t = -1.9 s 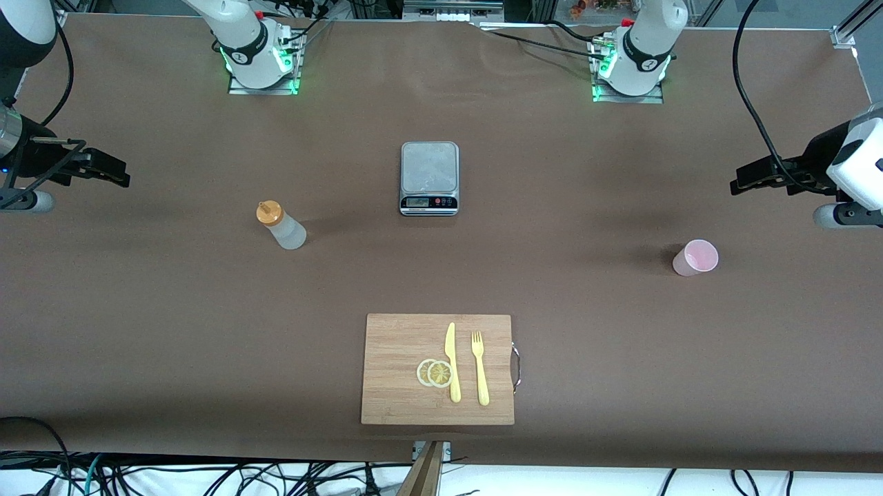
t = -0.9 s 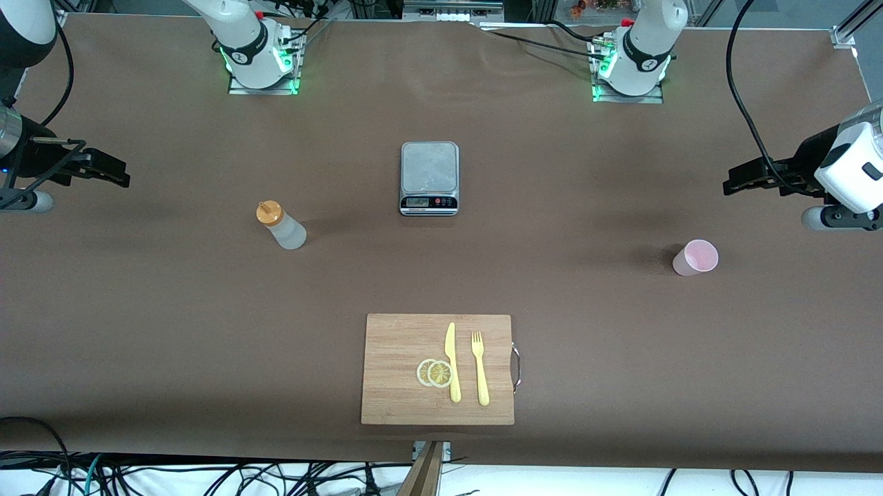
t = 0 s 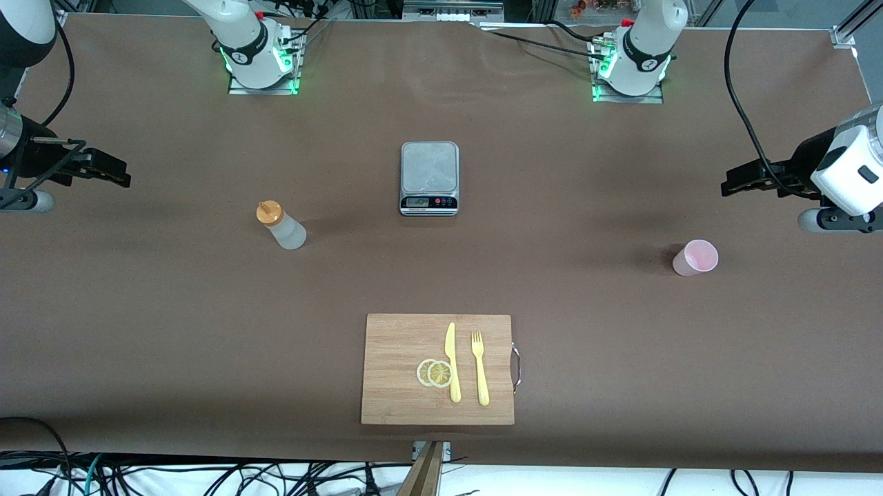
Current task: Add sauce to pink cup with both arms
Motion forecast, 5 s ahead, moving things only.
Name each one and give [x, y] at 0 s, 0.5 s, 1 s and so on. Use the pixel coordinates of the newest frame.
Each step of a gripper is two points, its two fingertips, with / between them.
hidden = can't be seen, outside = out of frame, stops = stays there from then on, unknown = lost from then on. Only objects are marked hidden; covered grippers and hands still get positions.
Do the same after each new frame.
pink cup: [695, 258] [695, 258] [695, 258] [695, 258] [695, 258] [695, 258] [694, 258] [692, 261] [612, 256] [509, 218] hidden
robot's left gripper: [725, 190]/[776, 190] [726, 195]/[777, 194] [729, 226]/[776, 225] [724, 251]/[765, 254] [709, 251]/[745, 252] [703, 253]/[735, 254] [709, 254]/[719, 254] [714, 257]/[715, 257] [638, 259]/[639, 259] [523, 213]/[524, 213] [458, 171]/[459, 171]

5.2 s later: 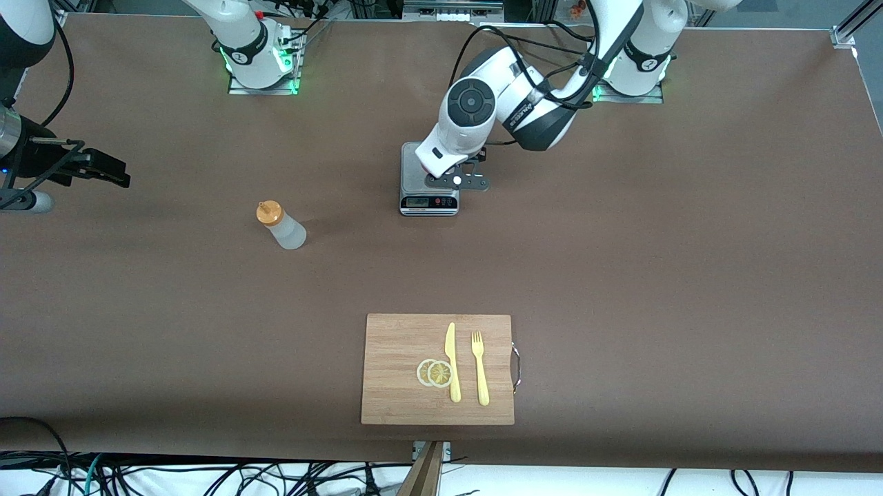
robot's left gripper: [452, 161]/[452, 161] [446, 156]/[447, 156] [444, 158]/[446, 159] [429, 160]/[457, 161] [478, 185]/[523, 183] [630, 223]/[678, 216] [727, 209]/[777, 209] [739, 203]/[790, 203] stops
robot's right gripper: [72, 181]/[125, 182] [80, 184]/[132, 185] [147, 220]/[184, 202] [194, 247]/[205, 213] [248, 243]/[243, 206] [267, 235]/[256, 201] [278, 235]/[268, 202] [285, 238]/[277, 205] [290, 235]/[284, 209] [294, 230]/[290, 214] [297, 231]/[293, 216]

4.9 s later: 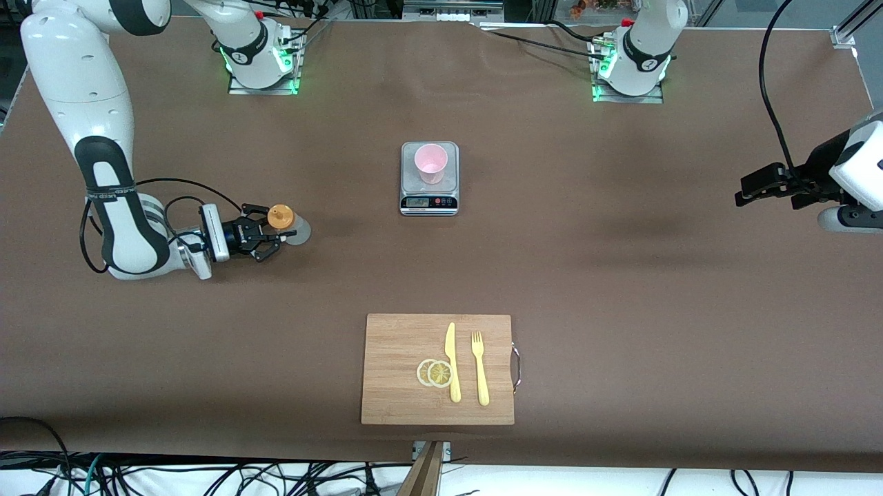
sauce bottle with orange cap: [290, 225] [291, 219] [309, 208] [340, 193] [353, 182] [362, 173] [370, 164] [370, 164] [371, 164] [375, 170] [367, 185]
robot's right gripper: [296, 230]/[292, 216] [299, 225]/[293, 211] [314, 216]/[309, 201] [336, 204]/[332, 188] [358, 191]/[356, 175] [359, 179]/[358, 163] [363, 172]/[363, 156] [362, 174]/[362, 158] [362, 175]/[362, 160] [372, 181]/[372, 165] [365, 198]/[363, 182]

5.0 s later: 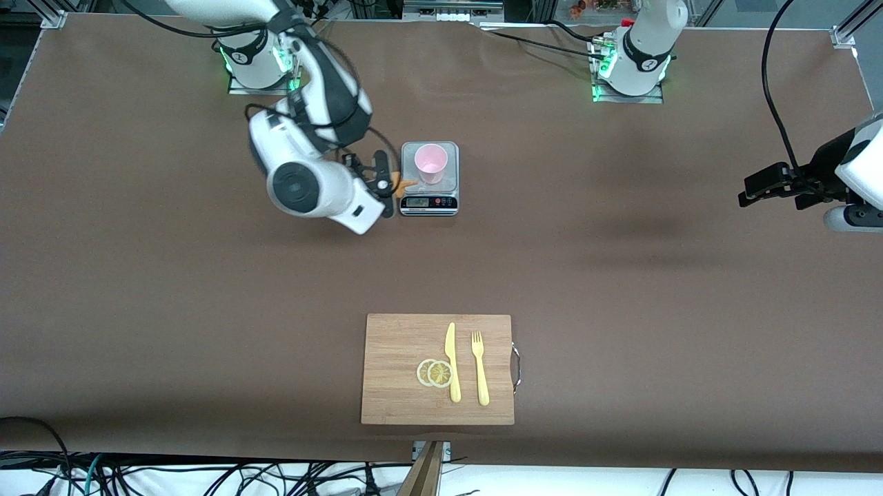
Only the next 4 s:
sauce bottle with orange cap: [367, 185] [329, 214] [301, 232] [292, 236] stops
robot's right gripper: [365, 198]/[363, 182] [329, 226]/[326, 211] [305, 240]/[302, 225] [299, 242]/[296, 227] [298, 244]/[293, 224] [274, 249]/[263, 213] [217, 247]/[213, 208] [167, 246]/[195, 212] [121, 199]/[171, 196]

